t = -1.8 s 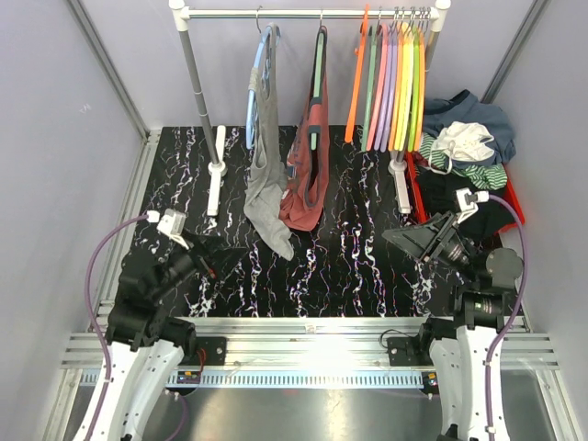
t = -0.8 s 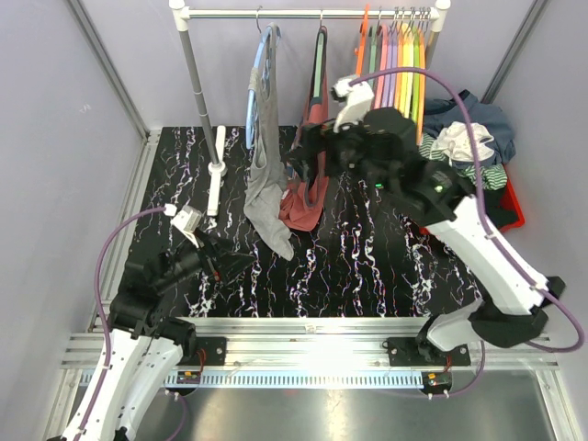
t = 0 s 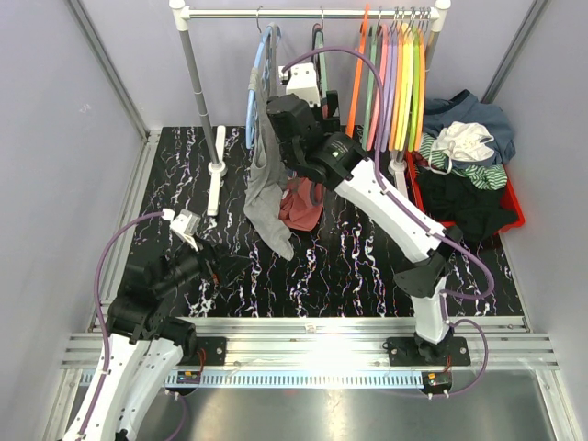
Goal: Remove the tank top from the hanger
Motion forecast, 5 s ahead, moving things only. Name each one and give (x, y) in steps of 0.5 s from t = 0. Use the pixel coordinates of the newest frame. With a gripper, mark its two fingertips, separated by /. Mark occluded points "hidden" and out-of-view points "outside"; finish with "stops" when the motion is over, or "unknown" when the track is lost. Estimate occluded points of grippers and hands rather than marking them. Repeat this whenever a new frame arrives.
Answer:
red tank top: (307, 158) (308, 158) (306, 158) (306, 152) (316, 168) (336, 213) (351, 254) (352, 260) (357, 261) (366, 267) (357, 271)
mint green hanger: (322, 83) (320, 83) (316, 81) (319, 74) (334, 100) (354, 165) (375, 223) (382, 232) (392, 234) (418, 229) (389, 243)
gray tank top: (266, 165) (266, 165) (266, 165) (267, 165) (268, 165) (273, 160) (276, 153) (276, 152) (274, 152) (276, 155) (279, 154)
robot's left gripper: (229, 247)/(250, 258) (229, 246)/(251, 258) (229, 247)/(251, 258) (230, 245)/(252, 255) (226, 230)/(250, 241) (277, 201)/(301, 222) (324, 200)/(354, 219) (342, 210)/(342, 210) (313, 184)/(313, 184) (326, 225)/(326, 225) (300, 246)/(324, 267)
robot's right gripper: (293, 120)/(329, 117) (304, 119)/(337, 117) (316, 121)/(320, 121) (323, 112)/(326, 111) (340, 146)/(344, 145) (387, 216)/(390, 214) (401, 276)/(404, 275) (408, 285)/(411, 284) (419, 290)/(422, 289) (446, 295)/(448, 294) (428, 287)/(431, 286)

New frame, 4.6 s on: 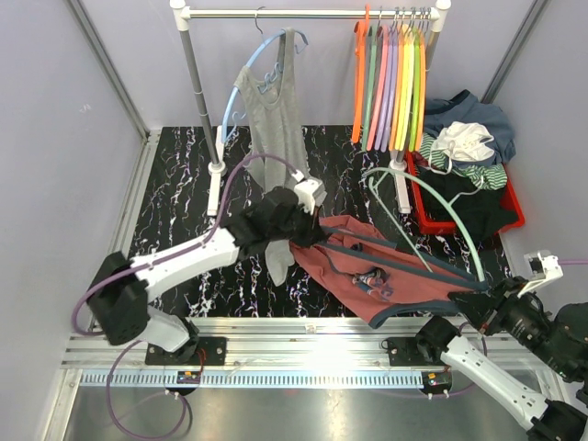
red tank top: (369, 270) (352, 272) (349, 272) (344, 274) (344, 276) (342, 277) (341, 278) (341, 273) (340, 263) (353, 253) (346, 262)
mint green hanger: (426, 227) (374, 249) (336, 278) (322, 273) (323, 288) (323, 298) (304, 272) (293, 251) (288, 242) (278, 249) (259, 220)
robot's left gripper: (324, 236)/(324, 236) (285, 236)/(311, 258) (303, 249)/(320, 284) (289, 240)/(305, 269) (288, 239)/(304, 278) (307, 261)/(310, 272) (283, 246)/(283, 246) (268, 233)/(268, 233) (258, 227)/(259, 227) (248, 242)/(249, 242) (220, 221)/(220, 221)
robot's right gripper: (451, 291)/(454, 291) (413, 293)/(416, 292) (373, 307)/(375, 306) (369, 310)/(370, 308) (375, 318)/(376, 316) (375, 325)/(376, 323) (390, 266)/(421, 261) (336, 264)/(361, 260) (350, 254)/(350, 254) (407, 227)/(407, 227) (329, 254)/(353, 252)

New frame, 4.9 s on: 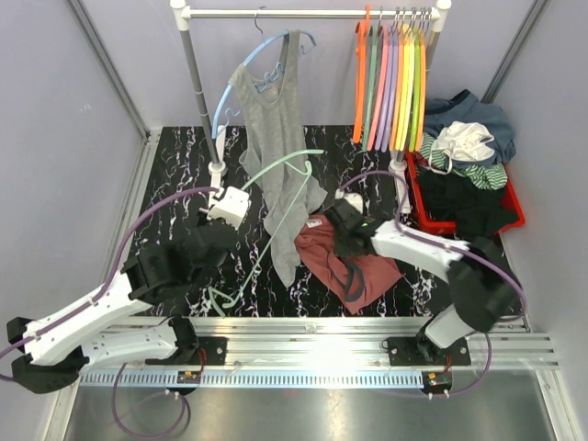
red tank top: (347, 263) (340, 256) (365, 266) (417, 249) (471, 162) (462, 138) (461, 138) (465, 137) stops
mint green hanger: (259, 220) (255, 219) (258, 221) (263, 221) (264, 224) (264, 226) (267, 231) (273, 260) (280, 302) stops
gray tank top: (280, 158) (278, 156) (288, 162) (298, 170) stops
robot's left gripper: (220, 221)/(220, 222) (215, 222)/(215, 222) (219, 223)/(220, 223) (223, 222)/(224, 222) (230, 224)/(231, 225) (232, 227)/(233, 227) (234, 230)/(235, 231) (242, 248)/(242, 248) (262, 278)/(262, 279) (263, 282)/(263, 282) (263, 276)/(263, 276)
robot's right gripper: (340, 251)/(348, 250) (327, 245)/(343, 244) (362, 252)/(362, 252) (432, 229)/(432, 229) (498, 132)/(498, 132) (450, 134)/(451, 135) (449, 109)/(471, 128) (468, 134)/(495, 158) (365, 251)/(376, 239) (351, 297)/(357, 285) (342, 311)/(343, 310)

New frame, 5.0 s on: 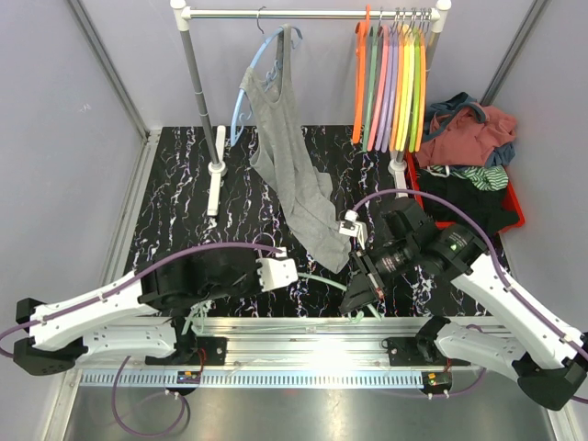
mint green hanger: (280, 303) (326, 273) (376, 147) (360, 104) (345, 70) (343, 78) stops
robot's left gripper: (263, 273)/(264, 275) (209, 208)/(245, 231) (190, 210)/(229, 223) (187, 216)/(226, 228) (187, 218)/(224, 230) (187, 218)/(225, 231) (193, 216)/(231, 230) (207, 168)/(246, 179) (221, 91)/(258, 102) (245, 121)/(248, 121) (244, 117)/(246, 118)
robot's right gripper: (342, 310)/(343, 309) (366, 292)/(368, 291) (402, 203)/(404, 202) (353, 123)/(356, 123) (354, 105)/(357, 105) (355, 107)/(358, 107) (338, 133)/(368, 131) (363, 239)/(390, 230) (364, 278)/(388, 269) stops

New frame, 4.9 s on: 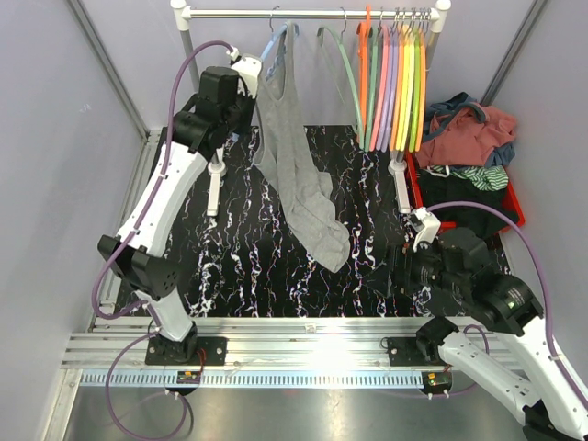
gray tank top: (297, 167) (291, 170) (289, 173) (286, 186) (282, 214) (286, 233) (293, 237) (300, 240) (306, 243) (306, 247) (303, 249)
light blue hanger: (264, 71) (249, 73) (245, 80) (243, 104) (264, 168) (284, 249) (289, 253) (296, 249) (292, 237) (295, 233) (303, 242)
robot's left gripper: (244, 116)/(247, 117) (234, 109)/(236, 110) (228, 116)/(230, 117) (226, 147)/(229, 147) (234, 216)/(236, 217) (252, 279)/(253, 280) (250, 283)/(251, 284) (246, 274)/(248, 276) (237, 276)/(239, 278) (249, 262)/(250, 263) (272, 275)/(273, 276)
robot's right gripper: (363, 279)/(385, 272) (361, 278)/(384, 271) (360, 275)/(383, 269) (358, 271)/(382, 266) (343, 255)/(368, 249) (321, 254)/(347, 252) (344, 244)/(345, 245) (371, 248)/(371, 248) (378, 246)/(378, 246) (350, 253)/(374, 263) (345, 231)/(361, 236)

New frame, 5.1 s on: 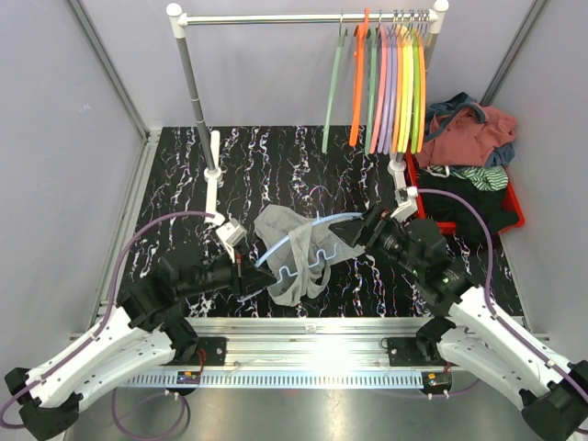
gray tank top: (301, 249) (301, 250) (303, 252) (307, 254) (310, 252) (312, 255) (312, 256) (315, 257) (319, 257) stops
light blue hanger: (305, 246) (312, 248) (332, 249) (351, 246) (365, 232) (371, 240) (373, 244) (379, 245) (392, 245) (419, 241) (424, 243)
robot's left gripper: (275, 277)/(276, 278) (281, 280)/(282, 281) (289, 291)/(290, 293) (282, 265)/(300, 290) (321, 244)/(340, 270) (334, 251)/(337, 256) (331, 245)/(337, 256) (341, 261)/(341, 261) (335, 265)/(335, 265) (311, 300)/(311, 300) (302, 260)/(319, 290)
robot's right gripper: (332, 225)/(347, 231) (348, 213)/(353, 225) (353, 208)/(353, 208) (365, 217)/(365, 217) (364, 204)/(364, 204) (370, 211)/(371, 211) (371, 217)/(371, 217) (373, 220)/(373, 220) (382, 220)/(383, 221) (418, 214)/(418, 214) (425, 215)/(425, 215)

